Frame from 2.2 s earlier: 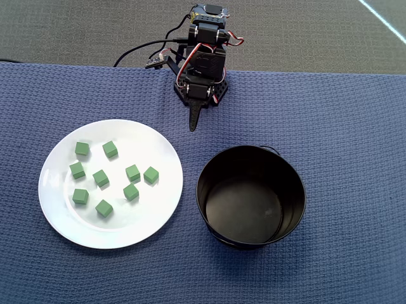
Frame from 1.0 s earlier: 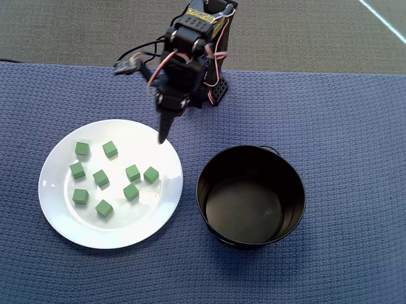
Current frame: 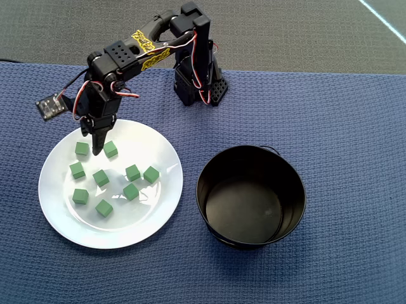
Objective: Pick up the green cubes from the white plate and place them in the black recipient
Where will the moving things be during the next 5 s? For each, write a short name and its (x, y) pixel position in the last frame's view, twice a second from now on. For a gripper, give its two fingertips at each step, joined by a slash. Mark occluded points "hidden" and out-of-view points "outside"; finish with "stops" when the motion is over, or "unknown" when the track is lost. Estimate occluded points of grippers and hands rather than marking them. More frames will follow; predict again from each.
green cube: (101, 178) (101, 178) (101, 178) (101, 178) (101, 178) (101, 178) (101, 178) (108, 171) (117, 162) (126, 153) (170, 175)
gripper: (84, 139)/(90, 149) (82, 156)/(89, 169) (93, 160)/(99, 174) (102, 167)/(109, 182) (100, 171)/(106, 185) (95, 171)/(100, 184) (92, 173)/(99, 185) (90, 176)/(91, 178) (92, 166)/(93, 168) (119, 151)/(119, 153) (206, 175)/(207, 177)

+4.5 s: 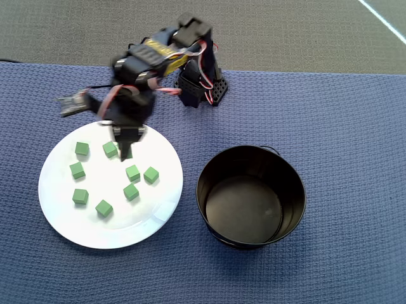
green cube: (126, 153) (170, 175) (214, 197) (250, 215) stops
green cube: (131, 192) (131, 192) (131, 192) (131, 192) (131, 192) (131, 192) (129, 190) (123, 179) (117, 168) (175, 167) (217, 188)
gripper: (119, 151)/(119, 153) (206, 175)/(207, 177) (227, 179)/(248, 209) (161, 171)/(179, 205) (111, 175)/(125, 206) (119, 179)/(134, 202) (126, 188)/(141, 209) (128, 193)/(130, 195) (116, 180)/(117, 182) (169, 165)/(169, 166) (238, 182)/(239, 184)

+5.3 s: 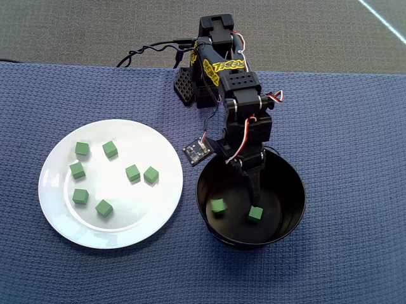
green cube: (133, 173) (133, 173) (133, 173) (133, 173) (133, 173) (133, 173) (132, 173) (129, 166) (150, 161) (206, 176) (229, 197)
gripper: (237, 182)/(250, 200) (176, 165)/(184, 185) (126, 166)/(134, 186) (120, 166)/(124, 186) (124, 162)/(132, 181) (128, 167)/(139, 184) (128, 170)/(136, 185) (126, 169)/(127, 171) (139, 154)/(139, 155) (208, 181)/(209, 183) (231, 189)/(240, 202)

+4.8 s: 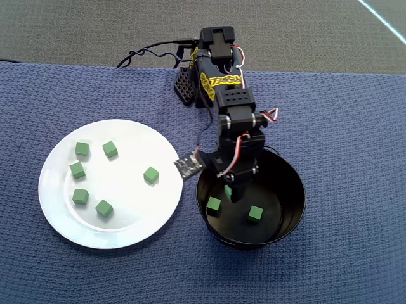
green cube: (232, 191) (226, 205) stops
green cube: (151, 175) (151, 175) (151, 175) (151, 175) (151, 175) (151, 175) (151, 175) (151, 175) (151, 161) (191, 161) (225, 174)
gripper: (227, 191)/(229, 193) (226, 183)/(240, 204) (151, 159)/(163, 175) (137, 153)/(159, 164) (141, 166)/(160, 178) (145, 173)/(164, 186) (146, 176)/(165, 189) (145, 178)/(149, 181) (145, 172)/(147, 174) (180, 150)/(181, 152) (241, 179)/(249, 187)

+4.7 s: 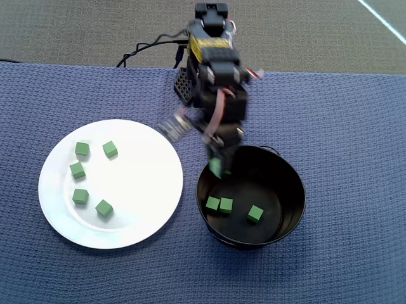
green cube: (218, 167) (229, 179) (241, 191) (246, 196) stops
gripper: (215, 169)/(217, 170) (235, 179)/(253, 196) (152, 145)/(160, 164) (131, 145)/(140, 163) (115, 142)/(133, 156) (104, 148)/(119, 164) (102, 144)/(111, 162) (103, 146)/(112, 164) (99, 149)/(107, 164) (102, 148)/(109, 161) (104, 145)/(105, 147)

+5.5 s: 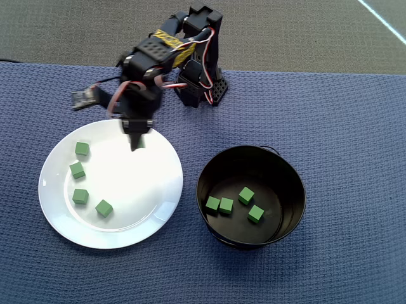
green cube: (138, 143) (196, 175) (231, 192) (233, 187) (234, 182) stops
gripper: (131, 141)/(131, 143) (216, 173)/(218, 175) (227, 176)/(241, 197) (161, 128)/(169, 138) (124, 145)/(130, 155) (107, 142)/(115, 155) (81, 138)/(98, 147) (66, 148)/(87, 158) (79, 158)/(95, 165) (83, 158)/(111, 168) (80, 162)/(112, 169)

